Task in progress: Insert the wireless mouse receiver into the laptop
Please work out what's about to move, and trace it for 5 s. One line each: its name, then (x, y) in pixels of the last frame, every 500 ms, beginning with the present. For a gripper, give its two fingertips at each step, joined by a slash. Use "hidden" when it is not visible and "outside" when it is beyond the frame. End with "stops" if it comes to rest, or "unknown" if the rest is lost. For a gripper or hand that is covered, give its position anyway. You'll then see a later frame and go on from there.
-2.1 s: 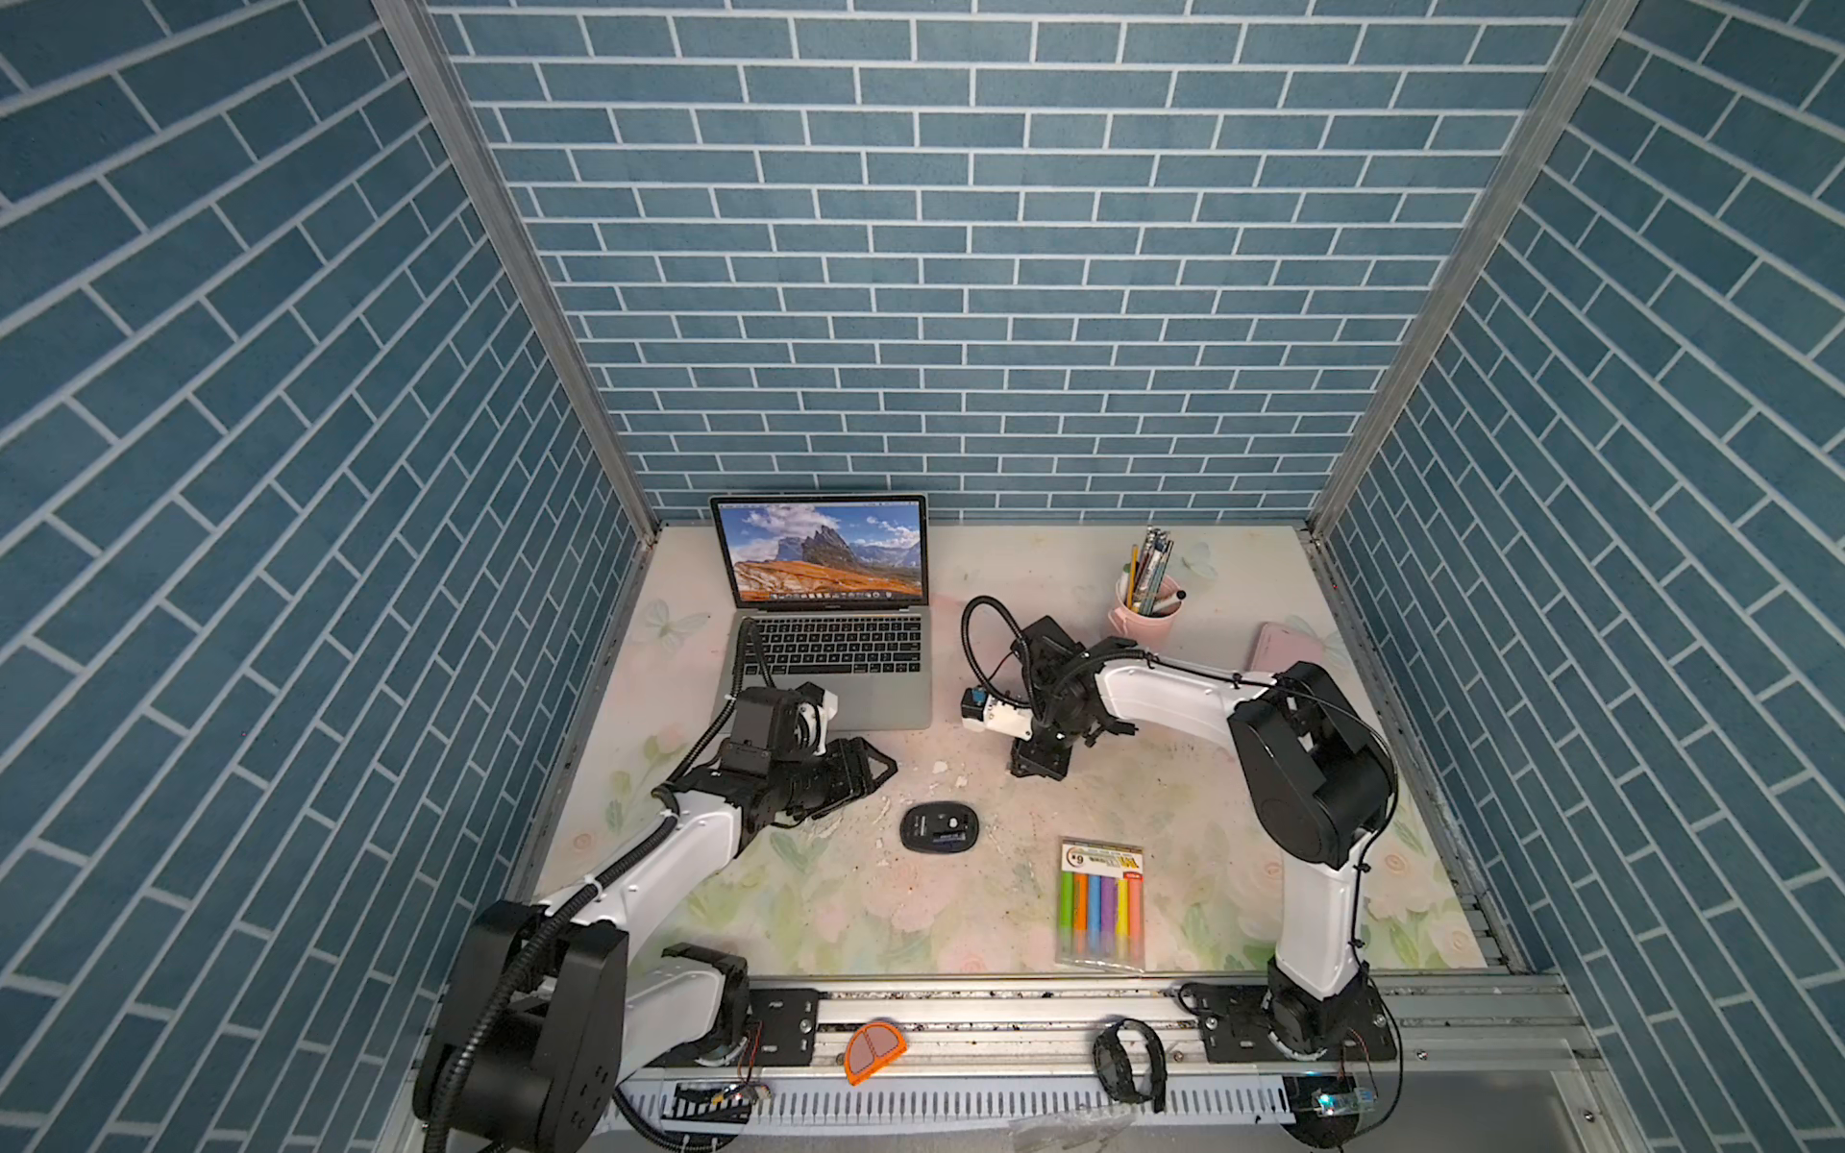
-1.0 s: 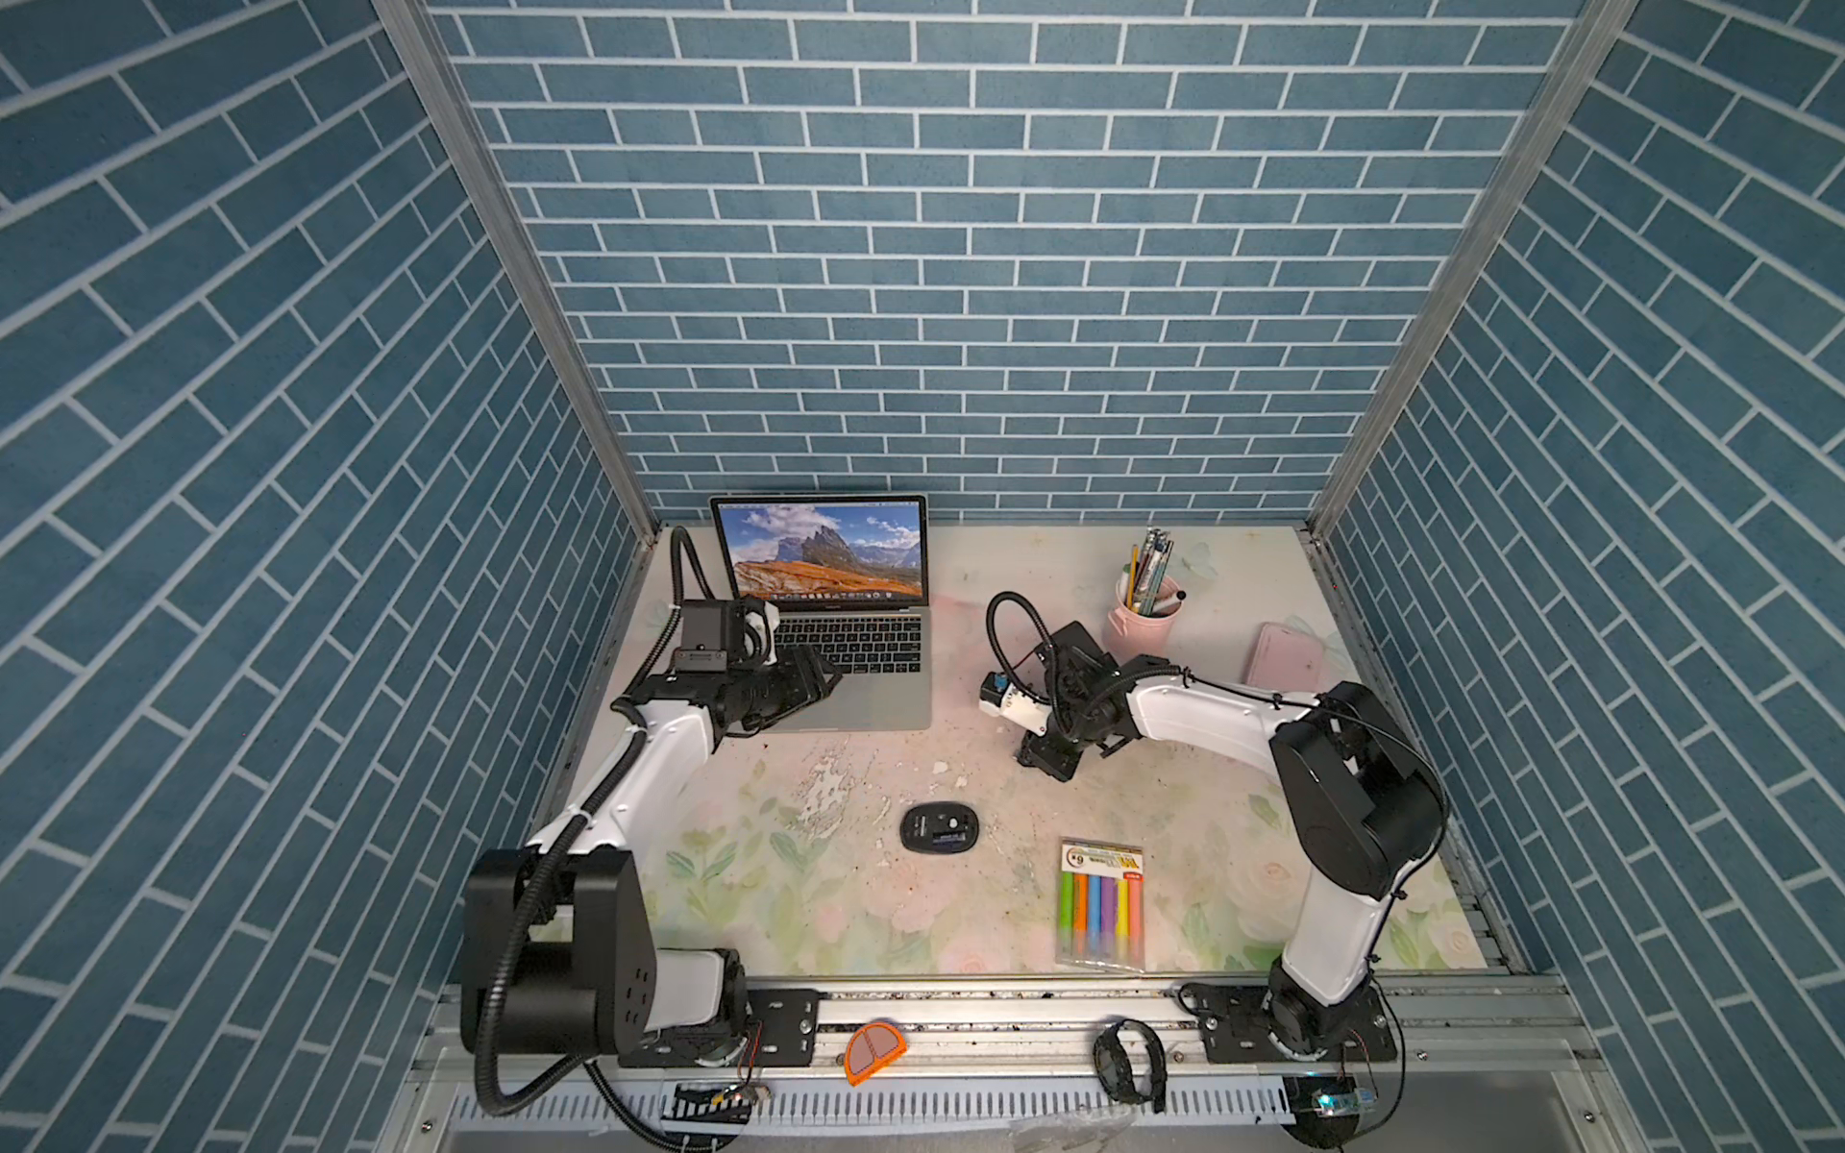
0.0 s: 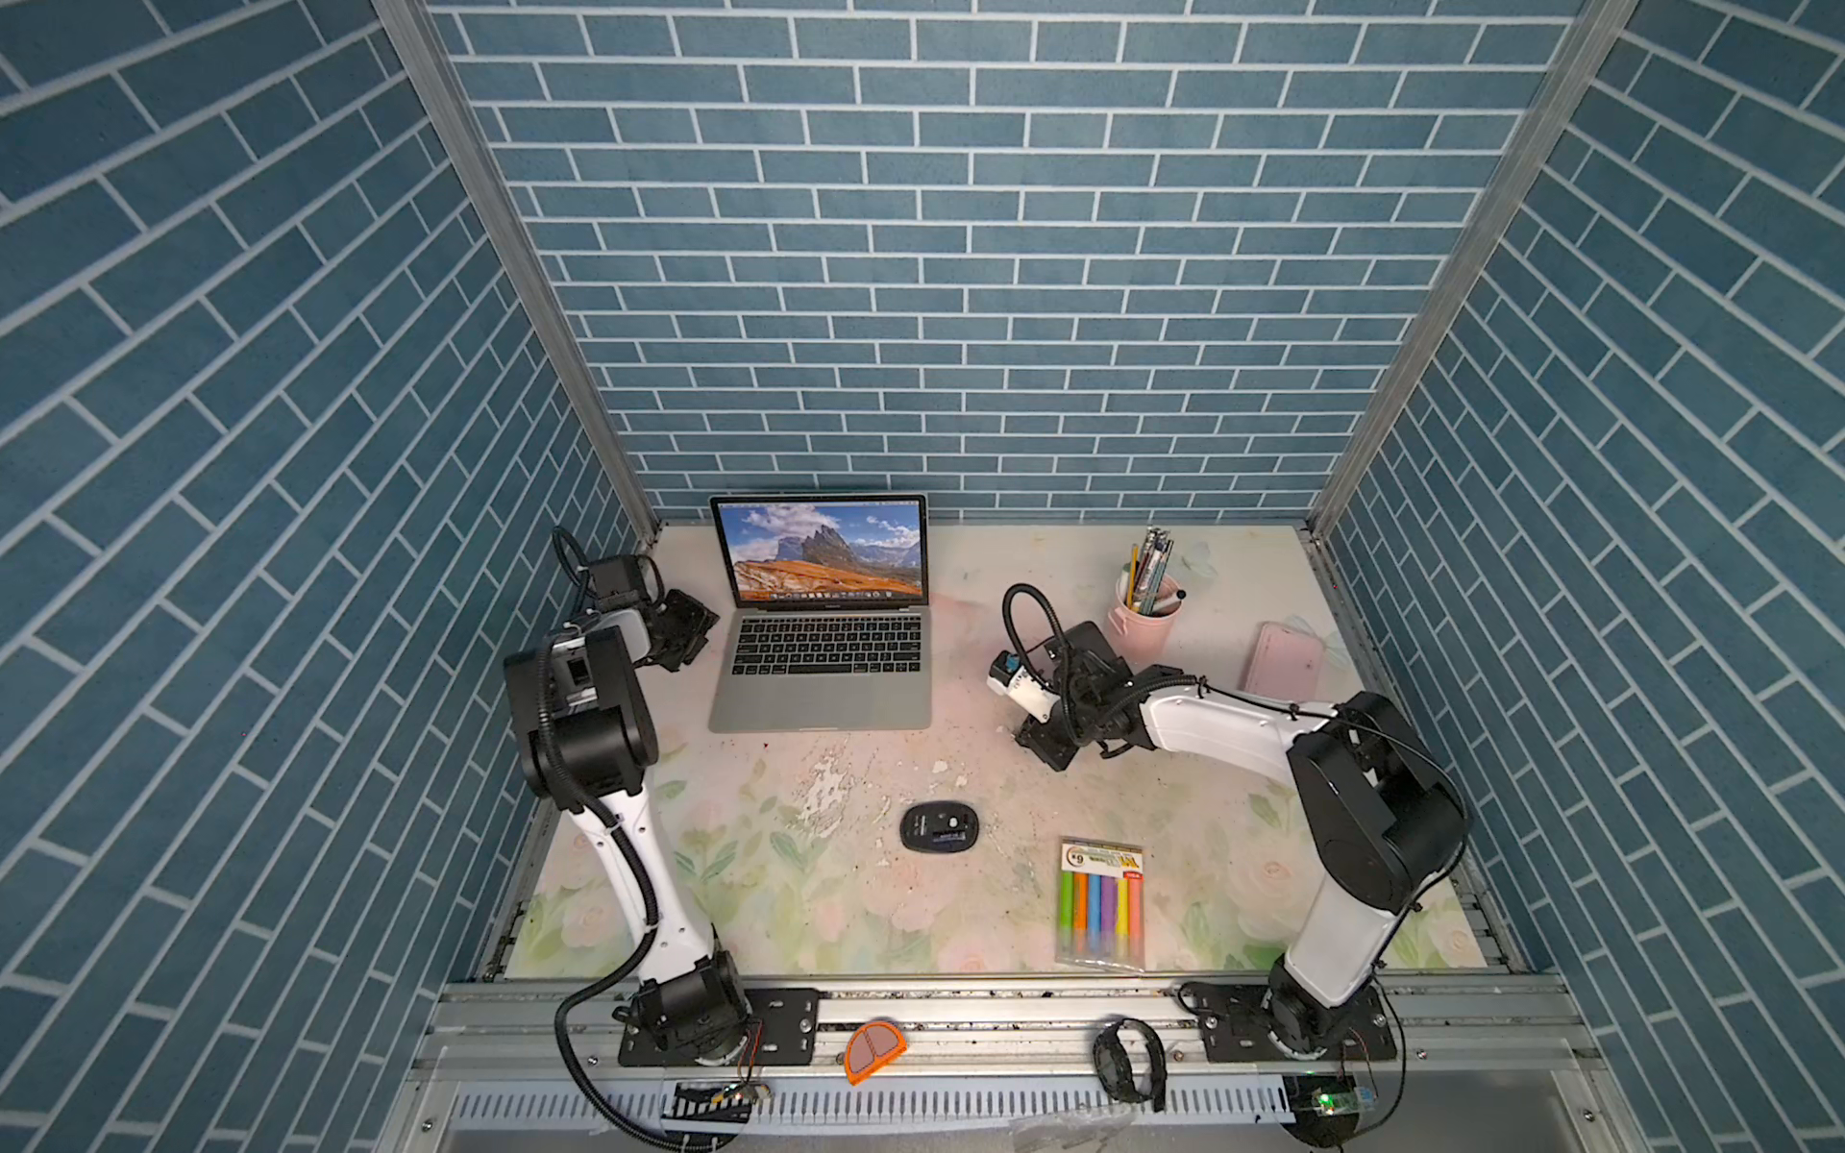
silver laptop: (825, 617) (844, 612) (880, 616) (921, 623) (937, 626) (937, 626) (937, 626) (929, 623) stops
robot's left gripper: (703, 636)/(714, 617) (742, 592)/(752, 577) (811, 588)/(825, 576) (856, 602)/(870, 592) (815, 625)/(844, 611) (924, 669)/(961, 679) (988, 697)/(1023, 723) (965, 716)/(1003, 741) (920, 727)/(960, 747) (919, 699)/(955, 710) (853, 620)/(883, 610)
robot's right gripper: (1019, 740)/(1023, 734) (1020, 737)/(1024, 732) (1032, 747)/(1036, 741) (1038, 744)/(1042, 738) (1067, 715)/(1072, 709) (1084, 727)/(1090, 723) (1096, 732)/(1103, 728) (1097, 735)/(1103, 731) (1066, 745)/(1071, 740) (1029, 708)/(1033, 703) (1018, 696)/(1022, 691)

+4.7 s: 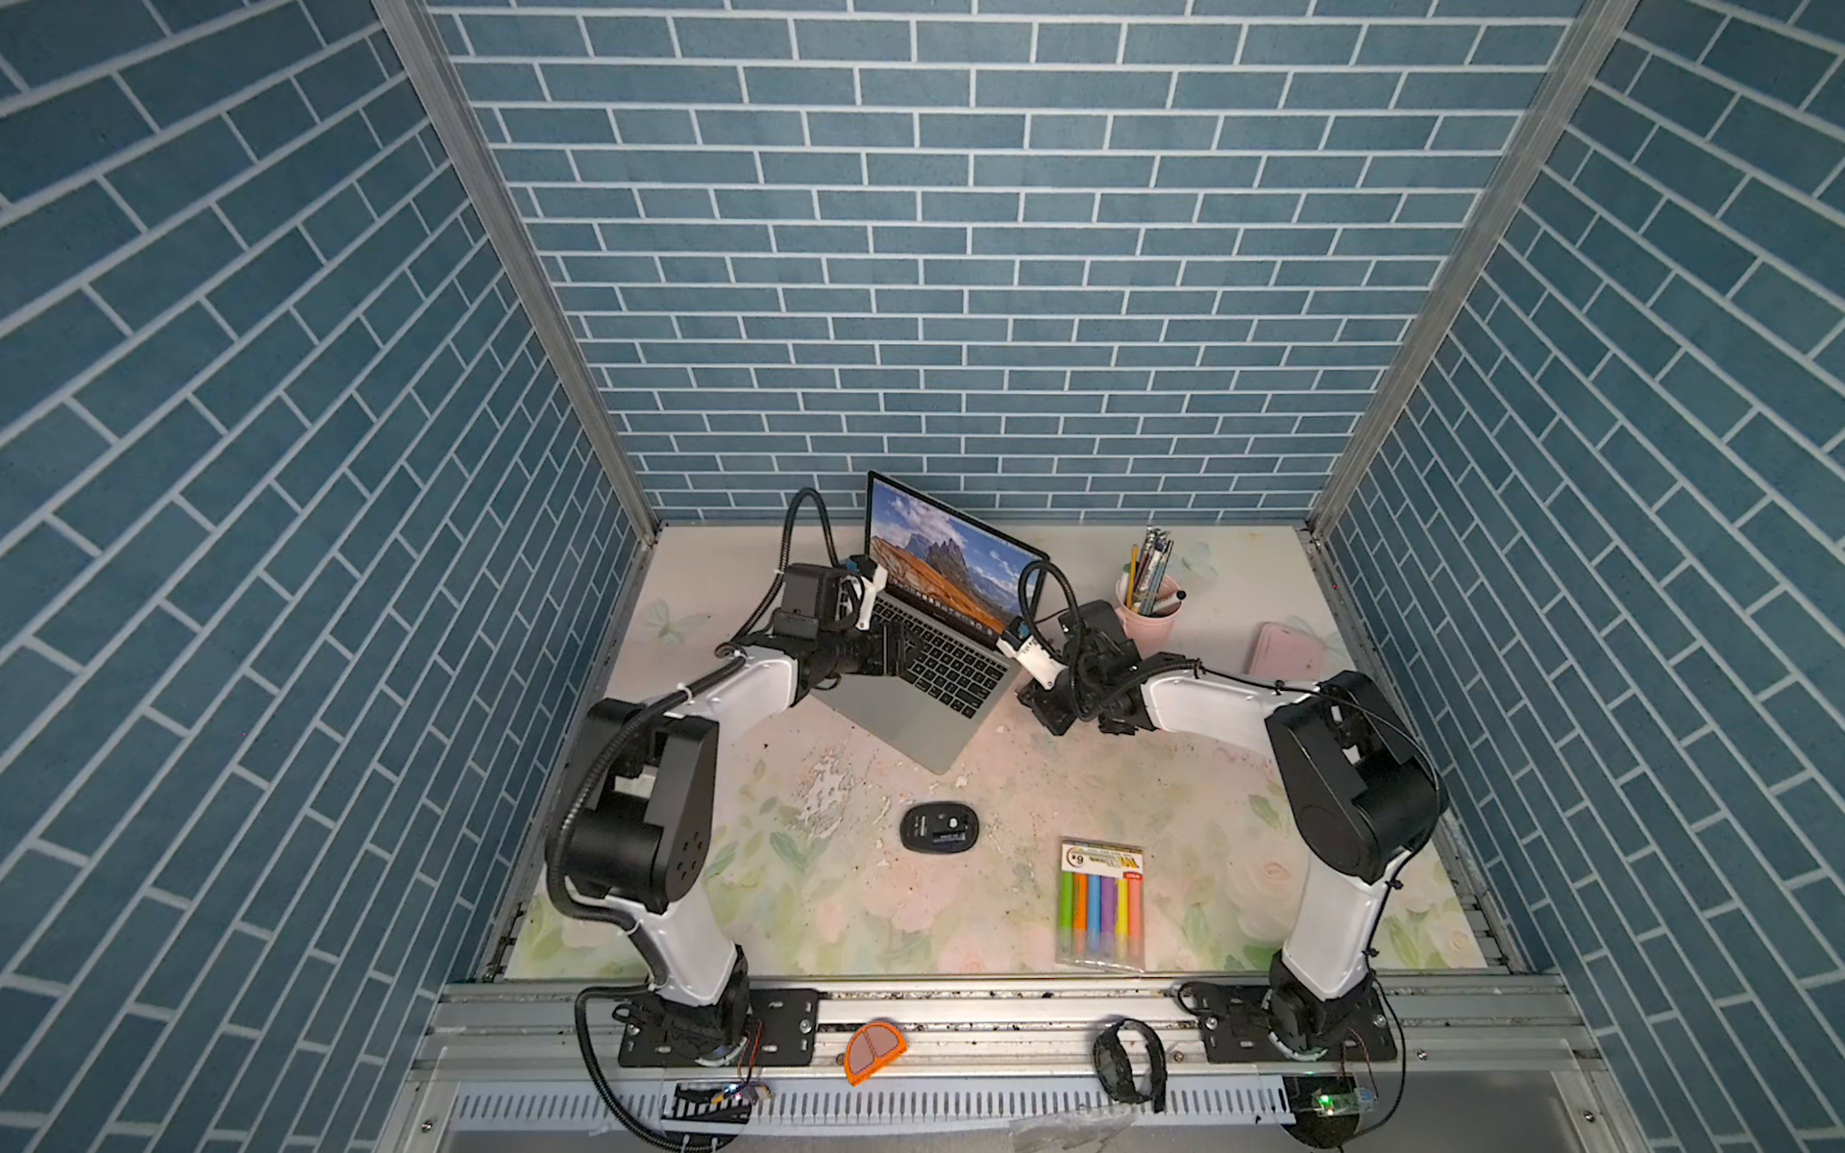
robot's left gripper: (887, 643)/(922, 644) (838, 600)/(868, 587) stops

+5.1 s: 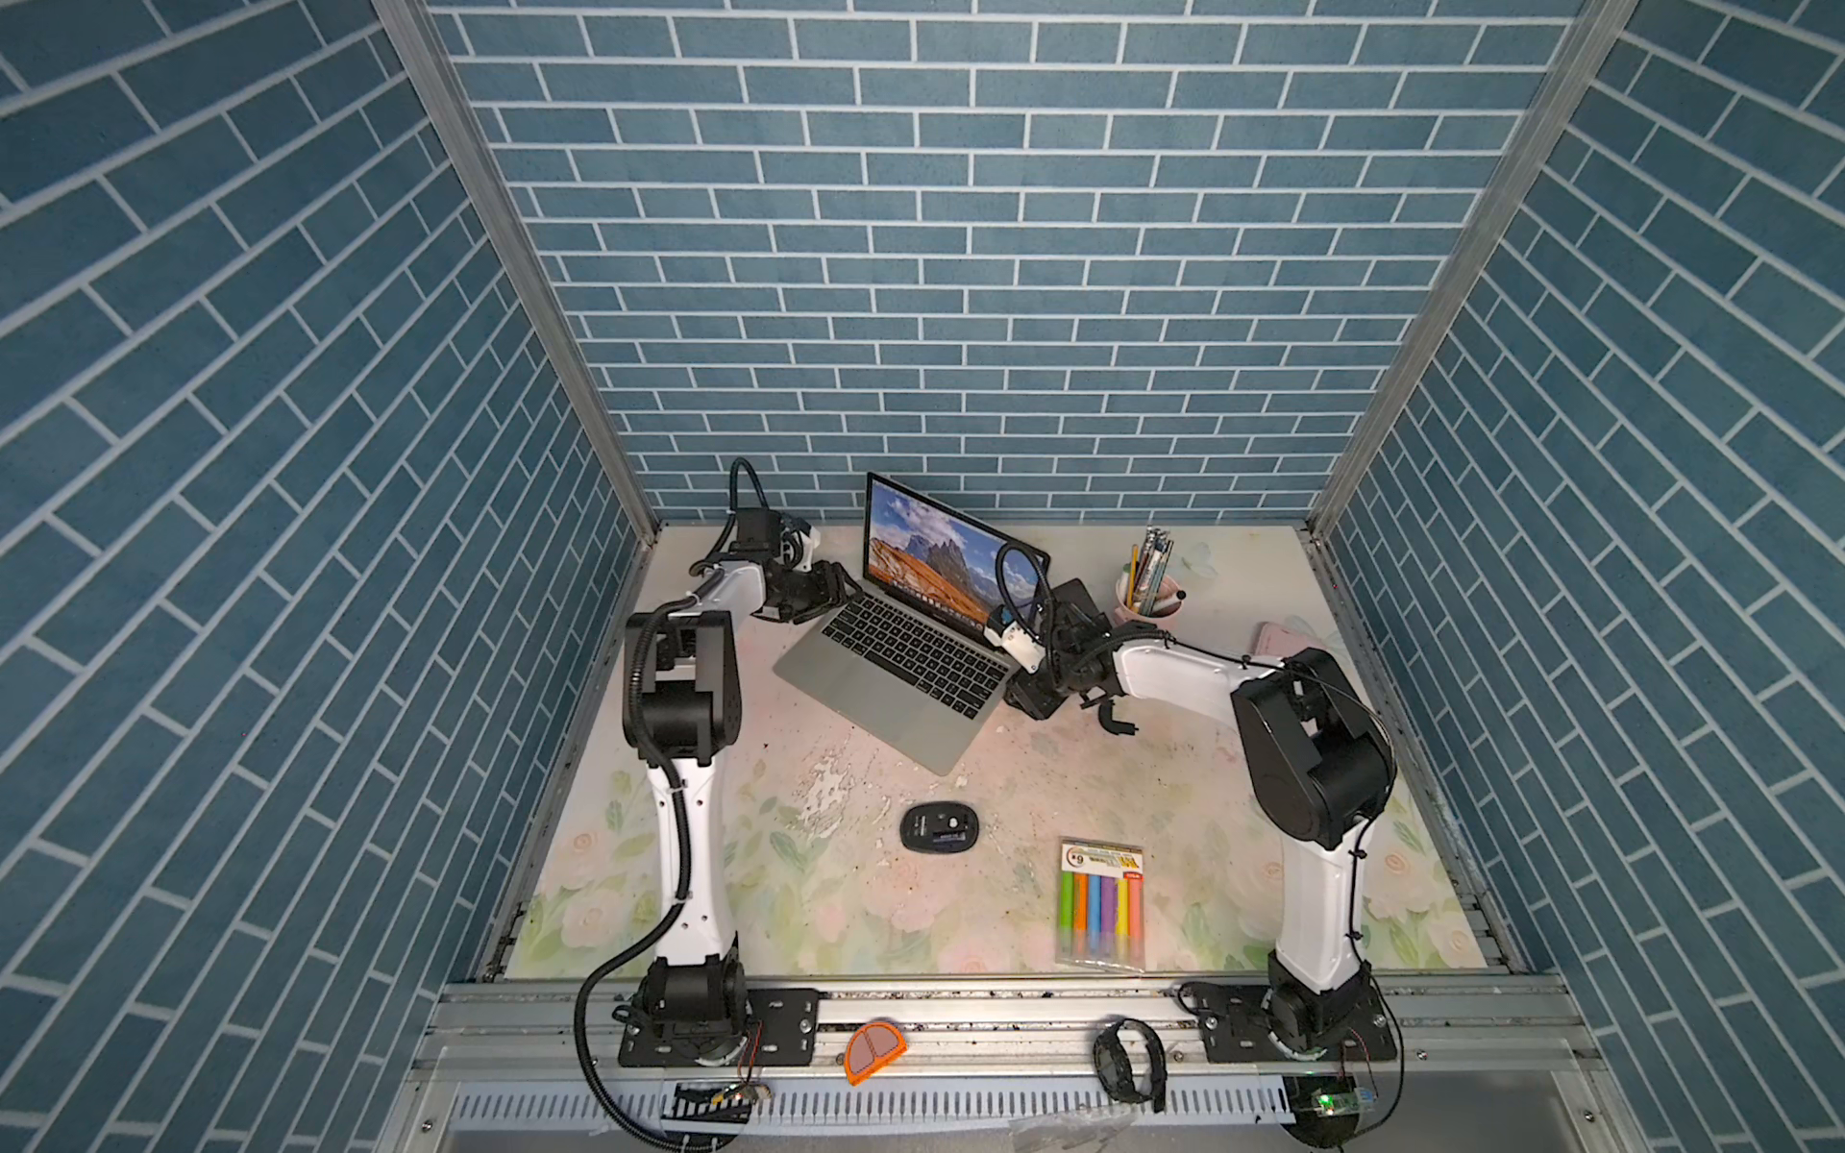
silver laptop: (917, 620) (917, 622) (916, 625) (911, 631) (904, 636) (884, 642) (872, 647) stops
small USB receiver: hidden hidden (1016, 695) (1016, 693) (1013, 690) (993, 684) (984, 681) stops
robot's left gripper: (834, 606)/(861, 594) (831, 610)/(858, 597) (820, 627)/(846, 612) (813, 646)/(839, 631) (804, 665)/(831, 649) (775, 687)/(801, 669) (759, 718)/(788, 698) (750, 740)/(783, 718) (738, 760)/(775, 738) (758, 703)/(806, 699) (870, 695)/(921, 752)
robot's right gripper: (1006, 700)/(1024, 681) (1021, 701)/(1035, 691) (1024, 701)/(1027, 700) (1023, 691)/(1026, 690) (1014, 685)/(1018, 683) (990, 676)/(993, 675) (983, 677)/(987, 675) (975, 670)/(981, 667) (979, 677)/(991, 670) (1013, 676)/(1025, 669) (1075, 697)/(1090, 691)

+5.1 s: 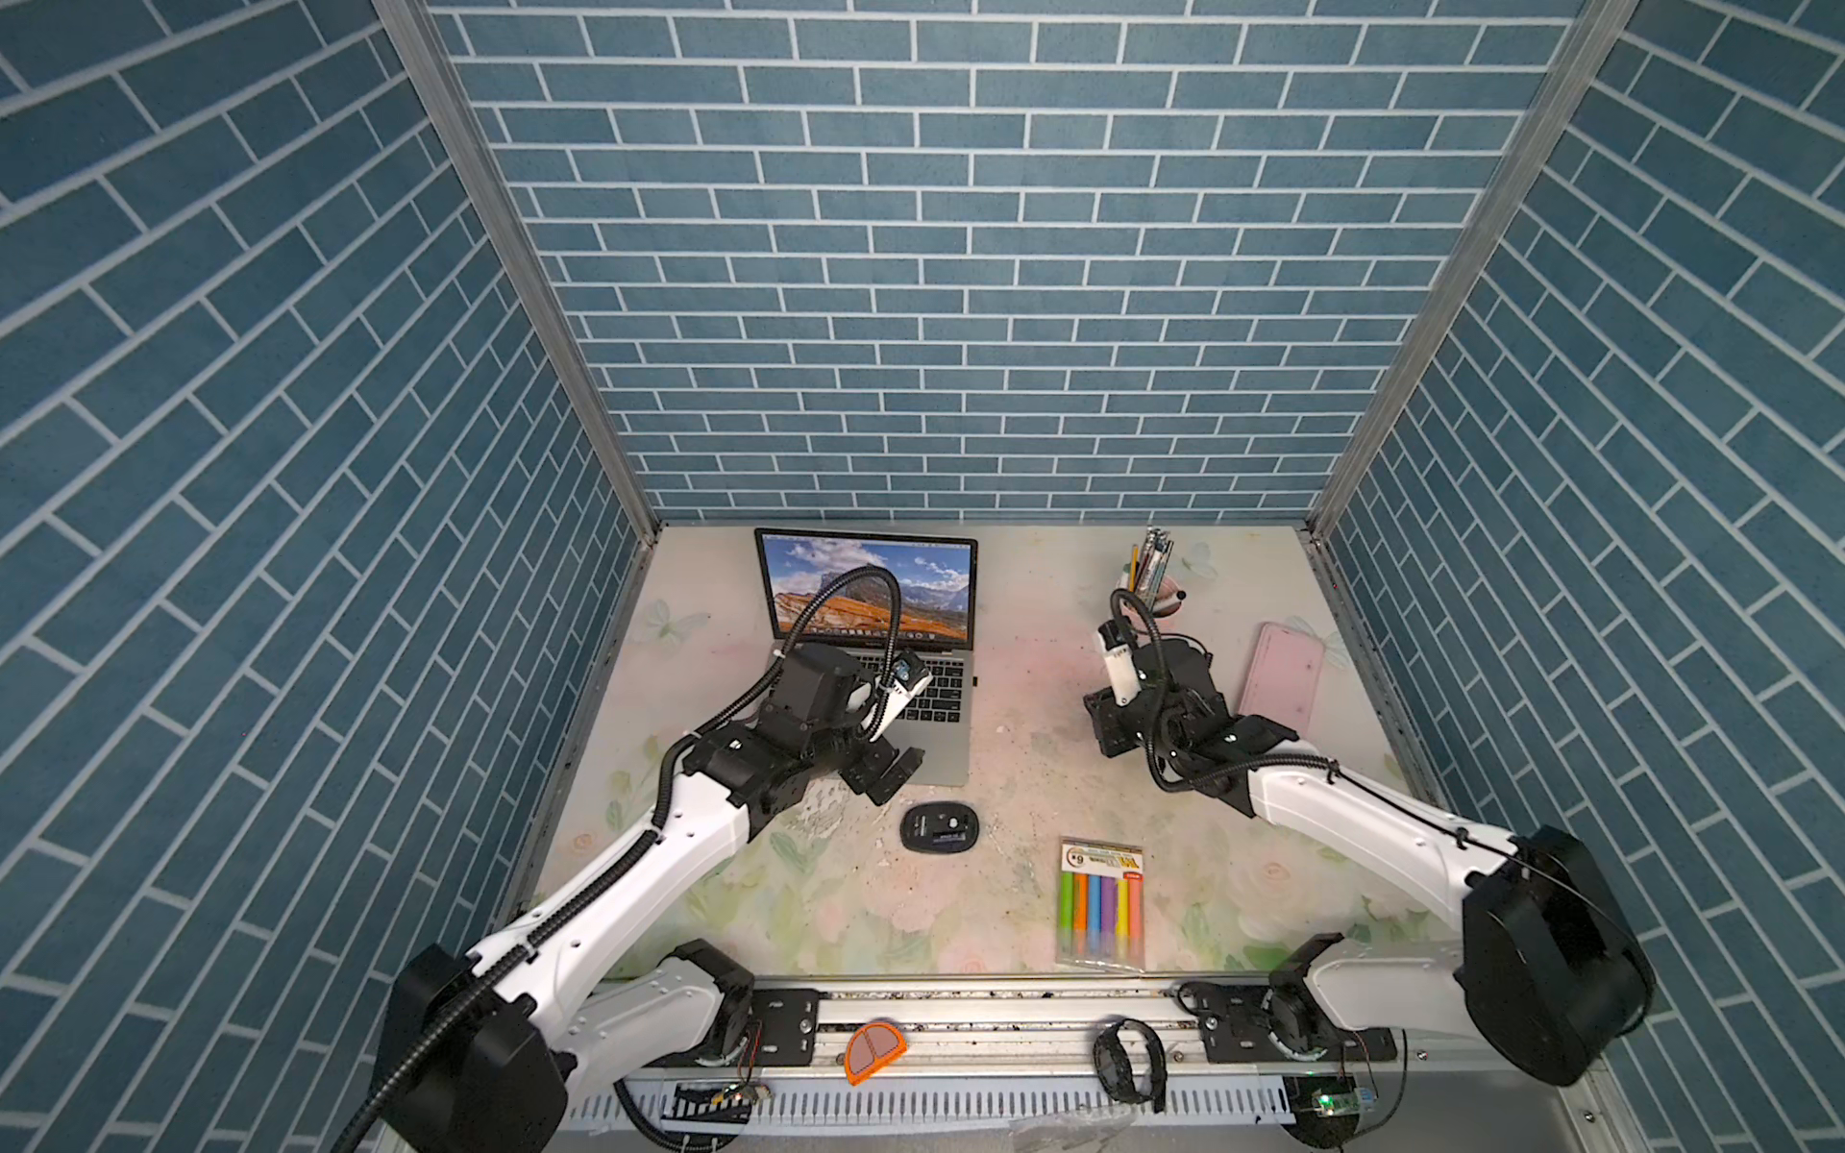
black wireless mouse: (940, 827) (940, 827) (946, 825) (969, 819) (1004, 811) (1032, 804) (1032, 804) (1028, 804) stops
robot's left gripper: (871, 697)/(921, 755) (928, 786)/(939, 862) (942, 805)/(941, 857) (987, 794)/(993, 838) (1020, 778)/(1041, 828) (1010, 783)/(1038, 837) (1019, 779)/(1046, 825) (1016, 779)/(1041, 818) (1013, 783)/(1036, 818) (1003, 789)/(1026, 823) (997, 789)/(1021, 823)
robot's right gripper: (1087, 700)/(1104, 694) (1130, 723)/(1153, 718) (1136, 726)/(1155, 722) (1161, 722)/(1182, 722) (1164, 741)/(1185, 743) (1140, 734)/(1163, 737) (1126, 723)/(1149, 726) (1103, 710)/(1139, 715) (1086, 705)/(1117, 706) (1093, 717)/(1113, 716) (1105, 708)/(1107, 708)

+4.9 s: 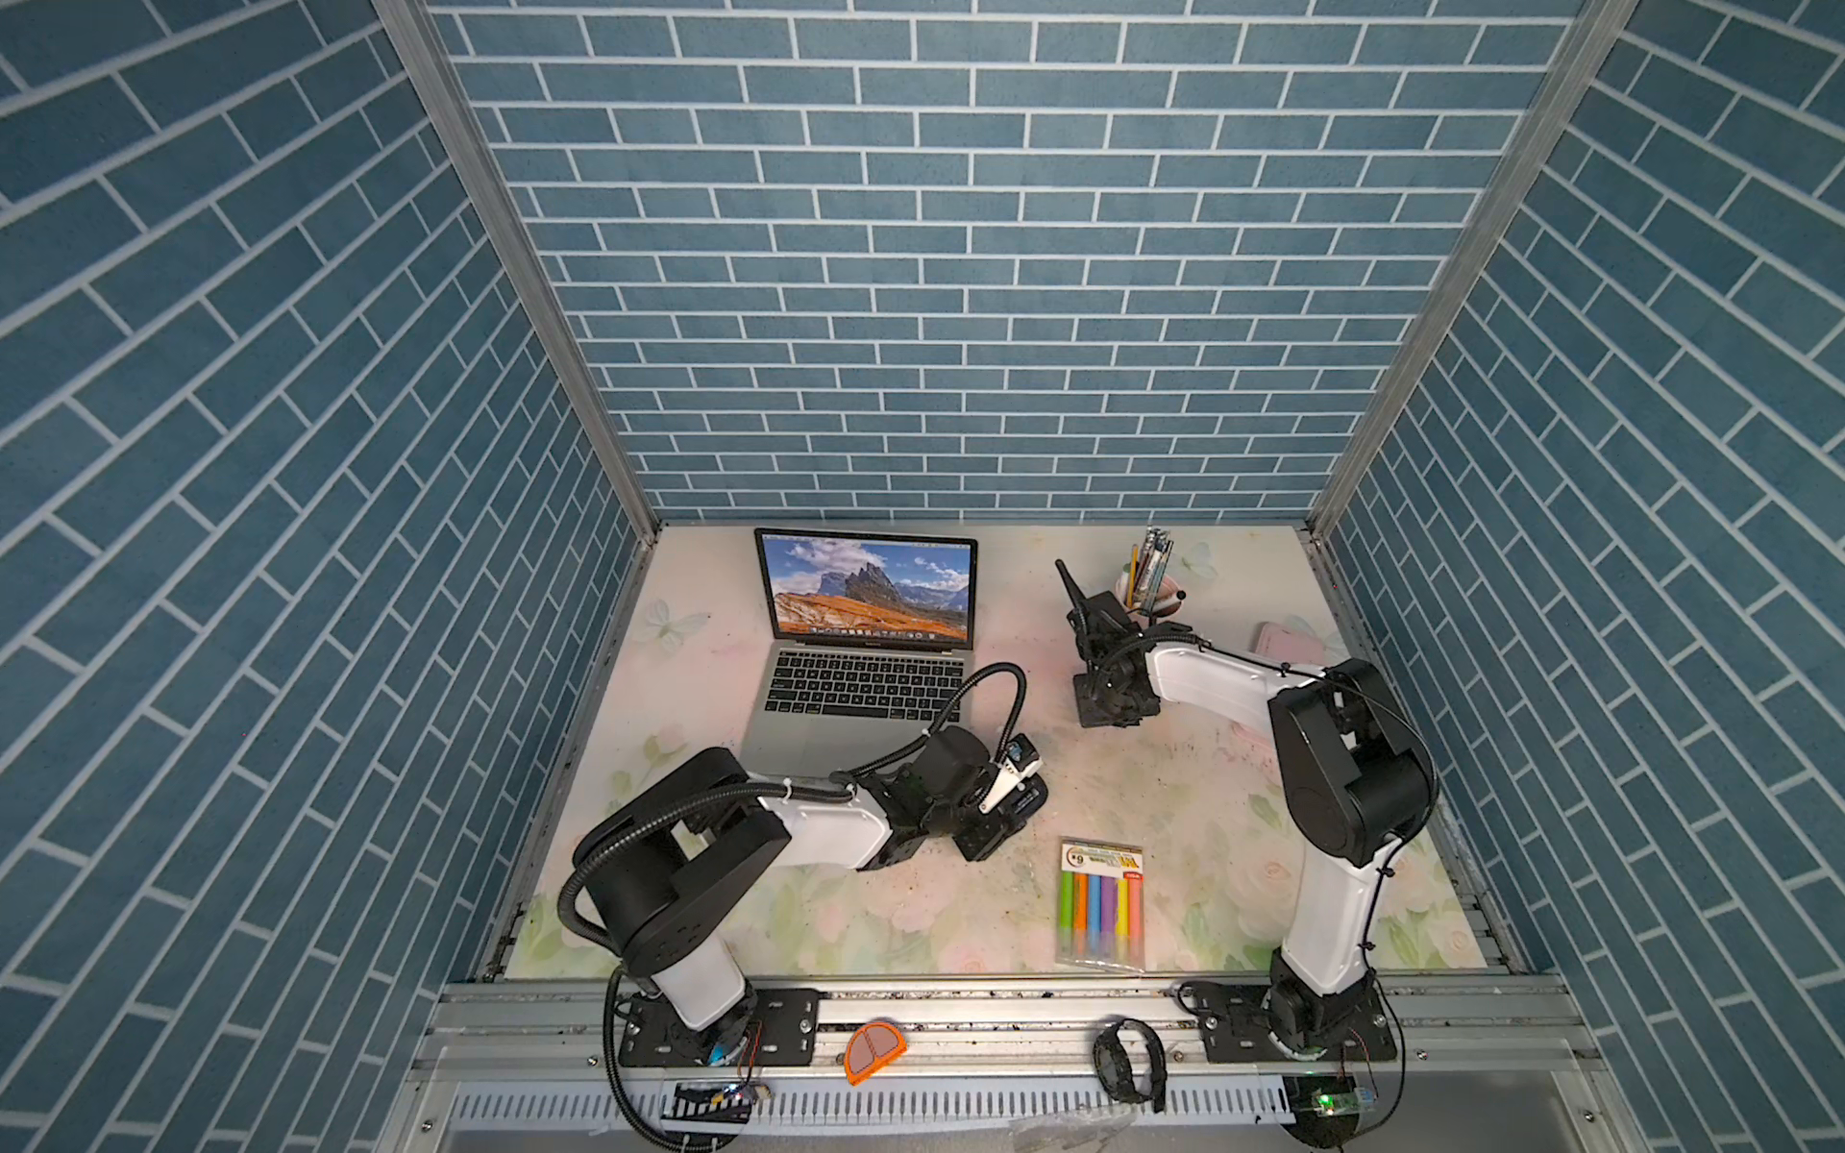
black wireless mouse: (1015, 807) (1015, 796) (1026, 774) (1037, 761) (1041, 758) (1038, 763) (1038, 754) (1037, 751) (1029, 732) stops
black mouse battery cover: (1116, 715) hidden (1078, 729) (1063, 733) (1053, 735) (1050, 738) (1054, 735) (1051, 734) (1041, 717) stops
robot's left gripper: (997, 790)/(1021, 824) (997, 777)/(1022, 812) (1012, 763)/(1036, 798) (1021, 748)/(1044, 784) (1025, 744)/(1048, 780) (1022, 749)/(1045, 784) (1021, 742)/(1044, 778) (1021, 740)/(1044, 777) (1013, 723)/(1041, 755) stops
robot's right gripper: (1105, 710)/(1106, 710) (1105, 687)/(1107, 687) (1087, 712)/(1088, 712) (1066, 727)/(1067, 727) (1057, 723)/(1058, 724) (1056, 725)/(1057, 726) (1058, 725)/(1063, 727) (1058, 723)/(1071, 727) (1068, 699)/(1093, 706) (1045, 705)/(1079, 711) (1039, 710)/(1073, 715)

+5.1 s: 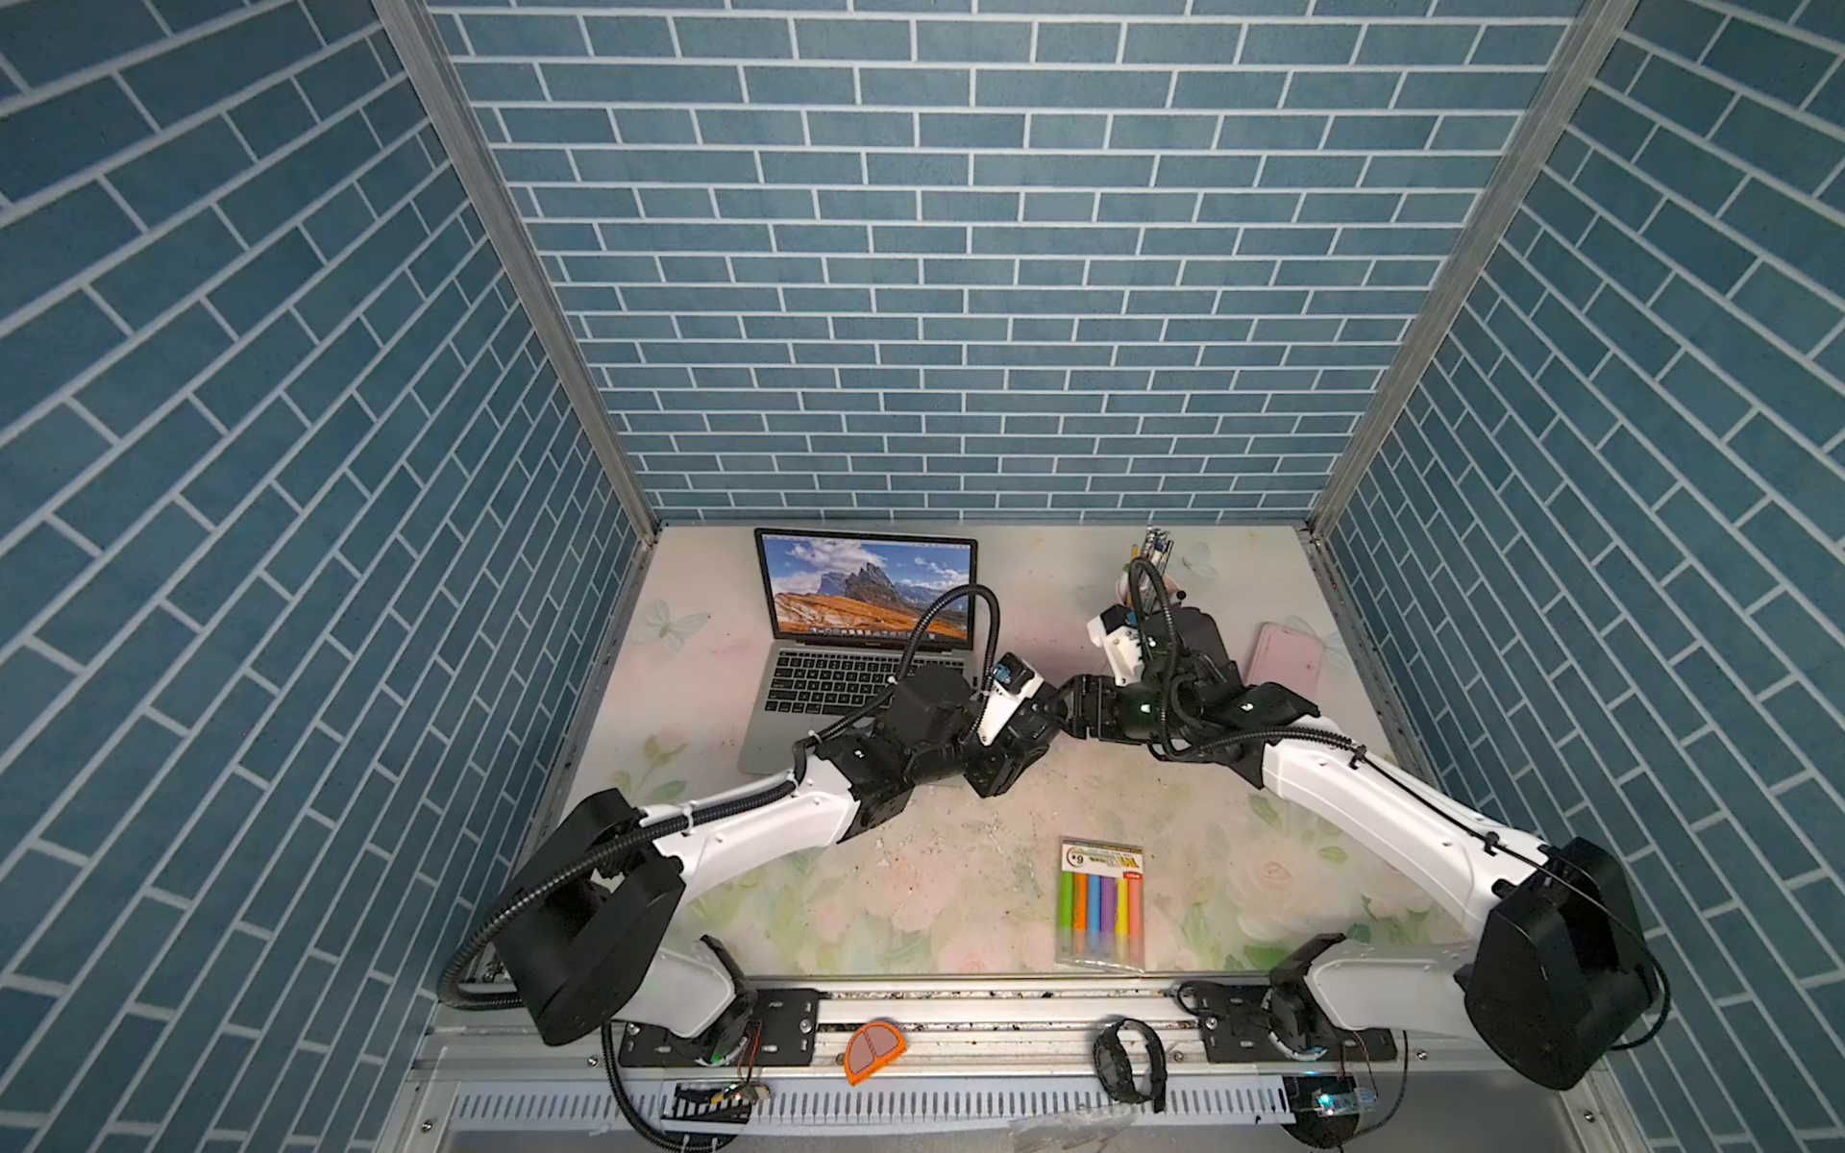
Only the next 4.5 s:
robot's right gripper: (1039, 708)/(1072, 713) (1043, 709)/(1072, 712) (1049, 707)/(1082, 707) (1035, 726)/(1068, 723) (1041, 687)/(1084, 688) (1072, 660)/(1098, 677) (1065, 650)/(1084, 667) (1060, 652)/(1073, 665) (1061, 654)/(1072, 664) (1077, 660)/(1097, 681)

